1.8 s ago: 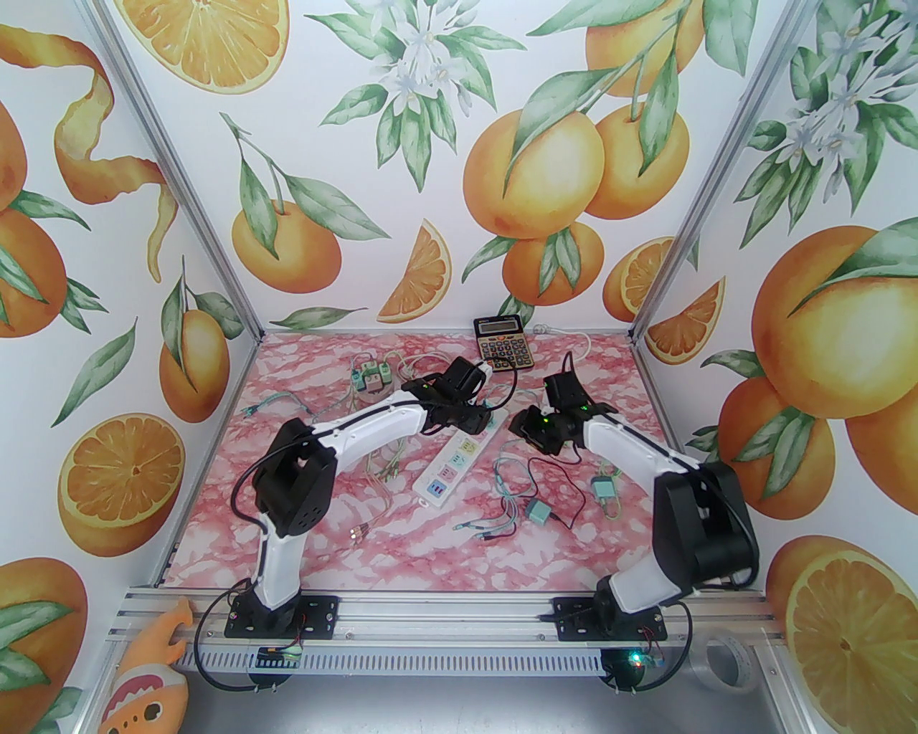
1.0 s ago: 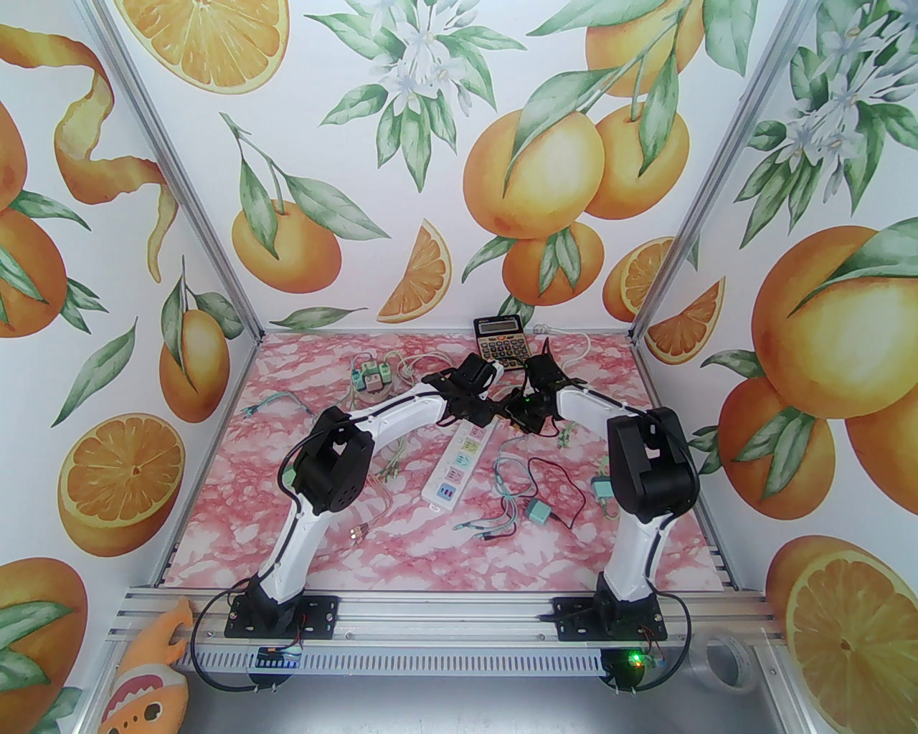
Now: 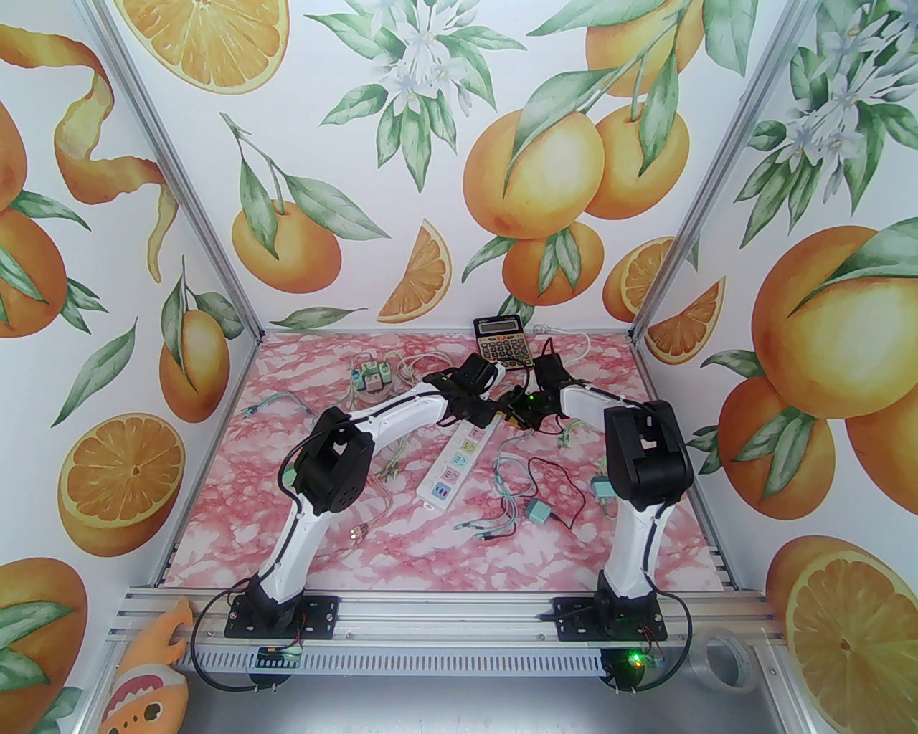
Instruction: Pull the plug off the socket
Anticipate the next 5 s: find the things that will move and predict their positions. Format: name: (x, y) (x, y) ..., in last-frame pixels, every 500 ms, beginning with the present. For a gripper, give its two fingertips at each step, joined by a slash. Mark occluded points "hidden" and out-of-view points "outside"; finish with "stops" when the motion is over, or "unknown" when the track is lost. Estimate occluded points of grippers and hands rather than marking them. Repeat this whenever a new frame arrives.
left gripper: (486, 426)/(498, 413) (485, 424)/(496, 410) (483, 422)/(495, 408) (482, 420)/(493, 406) (511, 442)/(522, 431) (534, 462)/(546, 453) (535, 470)/(547, 460) (527, 471)/(542, 460) (468, 432)/(478, 415) (399, 393)/(403, 376) (371, 365)/(373, 350)
right gripper: (501, 414)/(499, 404) (503, 416)/(501, 406) (504, 418)/(502, 408) (506, 420)/(503, 410) (563, 432)/(559, 420) (608, 442)/(604, 429) (605, 443)/(600, 430) (580, 437)/(575, 424) (530, 427)/(527, 411) (477, 412)/(475, 396) (442, 431)/(441, 416)

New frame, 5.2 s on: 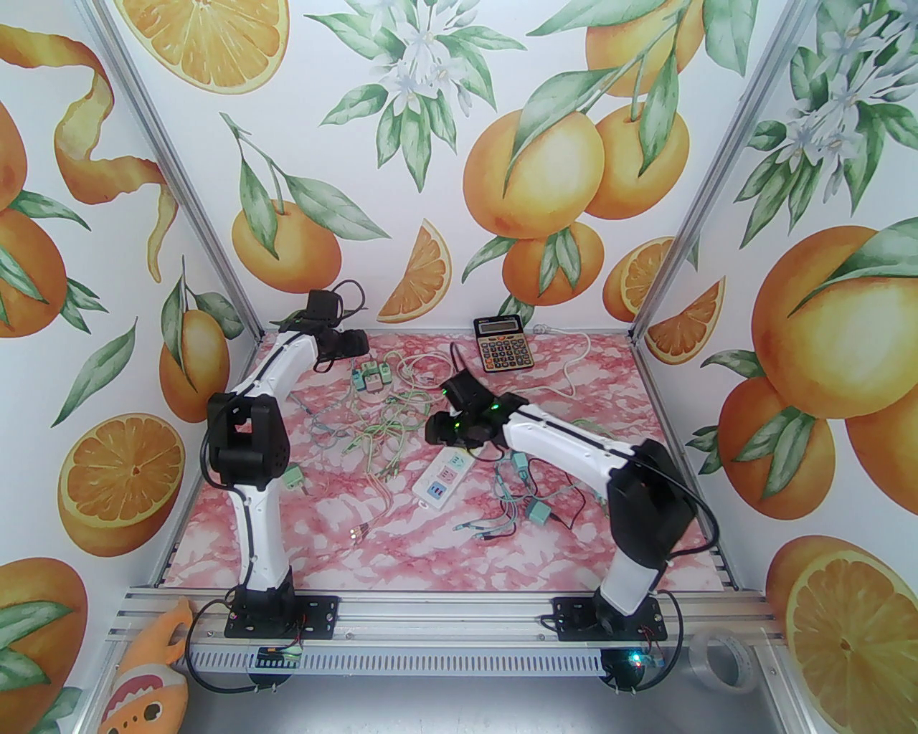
white power strip: (459, 453) (460, 453) (494, 450) (508, 446) stops
small socket with green plugs: (372, 377) (372, 377) (373, 378) (382, 386) (385, 395) stops
teal charger with teal cable: (519, 460) (519, 460) (541, 461) (555, 462) stops
teal charger with black cable: (538, 512) (538, 512) (551, 512) (559, 512) stops
left gripper: (364, 354)/(366, 341) (363, 354)/(364, 341) (370, 358)/(372, 345) (387, 374)/(390, 360) (389, 384)/(391, 370) (377, 383)/(378, 369) (367, 392)/(369, 378) (366, 400)/(368, 386) (373, 398)/(375, 385) stops
right gripper: (429, 443)/(429, 427) (399, 475)/(399, 459) (451, 470)/(451, 454) (466, 452)/(465, 436) (454, 443)/(453, 427) (441, 439)/(441, 423) (432, 434)/(432, 419) stops

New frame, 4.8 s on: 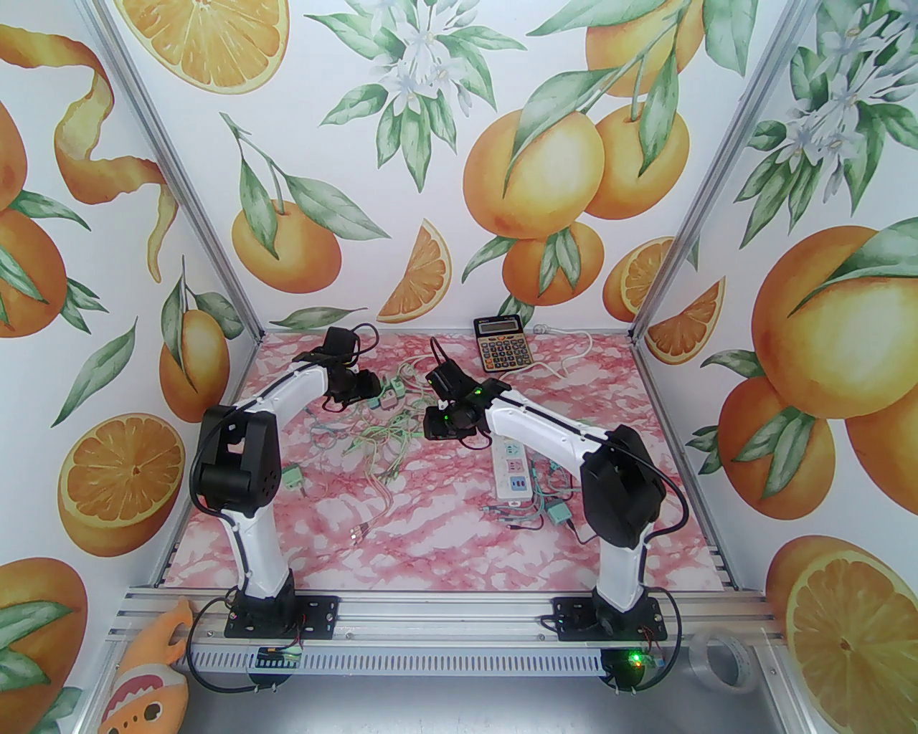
small socket with green plugs: (386, 394) (386, 394) (386, 394) (386, 394) (387, 391) (389, 385) (391, 383) (395, 383) (400, 396) (402, 409) (398, 411)
left gripper: (377, 396)/(379, 384) (375, 395)/(379, 383) (373, 396)/(378, 385) (376, 396)/(381, 384) (380, 393)/(384, 383) (380, 389)/(384, 378) (380, 385)/(384, 373) (386, 385)/(390, 374) (393, 404)/(398, 393) (396, 416)/(402, 404) (380, 403)/(384, 390)
right gripper: (426, 437)/(426, 421) (426, 438)/(426, 422) (426, 440)/(426, 424) (426, 441)/(426, 425) (426, 443)/(426, 427) (426, 444)/(426, 428) (428, 446)/(428, 430) (428, 447)/(428, 431) (425, 445)/(425, 429) (420, 442)/(420, 426) (409, 434)/(403, 419)

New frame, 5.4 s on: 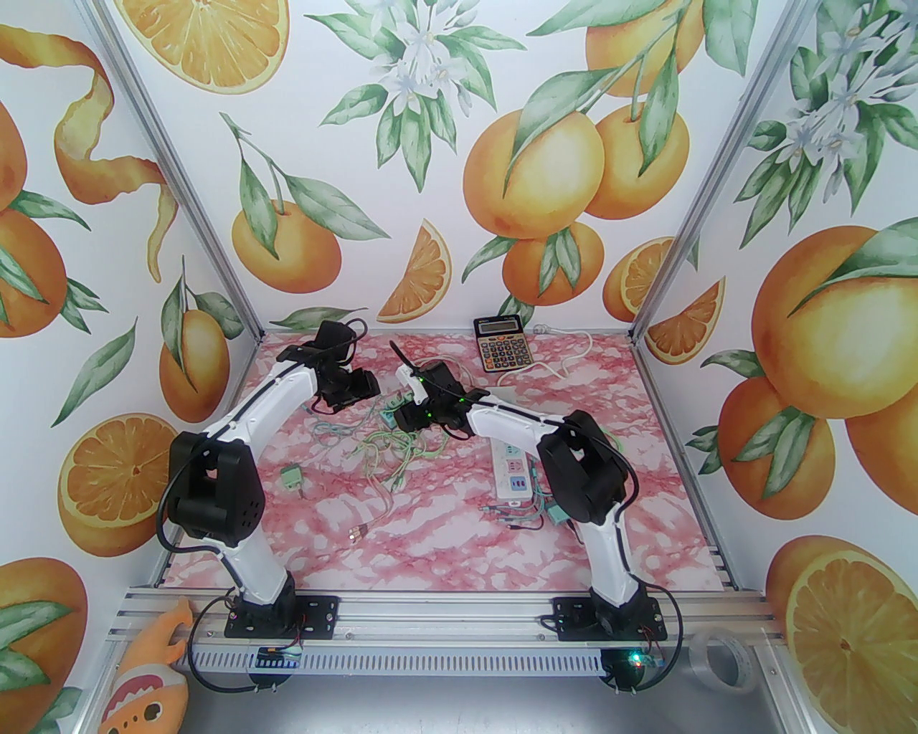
left gripper: (374, 397)/(379, 384) (375, 401)/(380, 388) (373, 405)/(378, 392) (374, 410)/(381, 398) (376, 412)/(384, 401) (378, 412)/(387, 401) (379, 415)/(387, 404) (380, 418)/(387, 406) (381, 412)/(388, 401) (381, 407)/(389, 396) (382, 403)/(391, 392)

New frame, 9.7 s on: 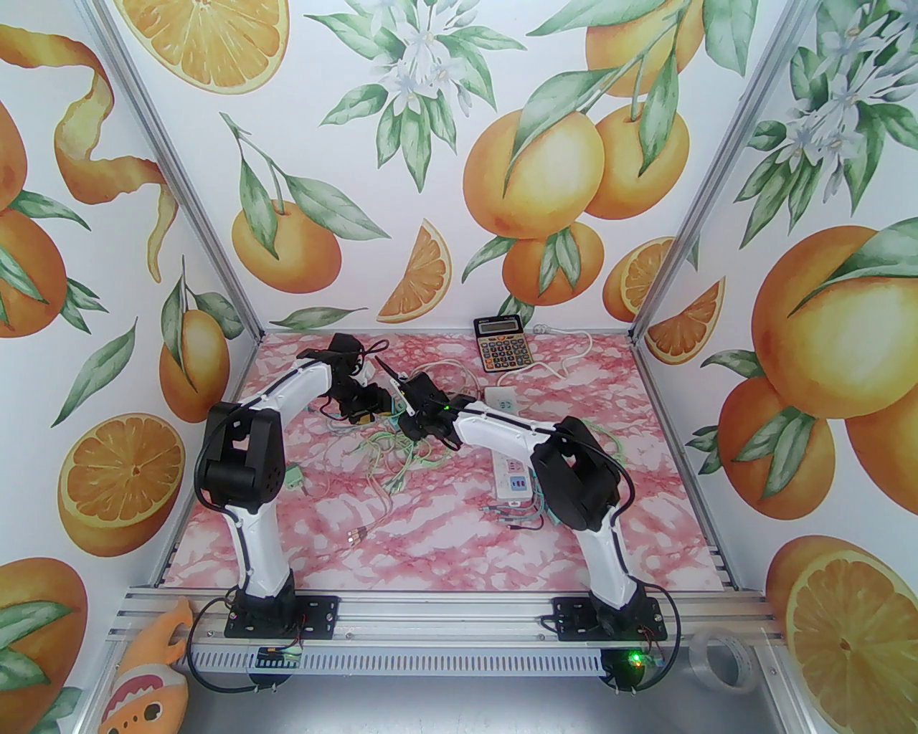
right gripper: (407, 436)/(400, 420) (410, 433)/(403, 417) (410, 433)/(403, 417) (411, 432)/(404, 416) (412, 433)/(405, 417) (412, 431)/(406, 414) (407, 425)/(402, 409) (402, 425)/(398, 409) (407, 425)/(403, 409) (425, 423)/(421, 407) (426, 430)/(425, 414)

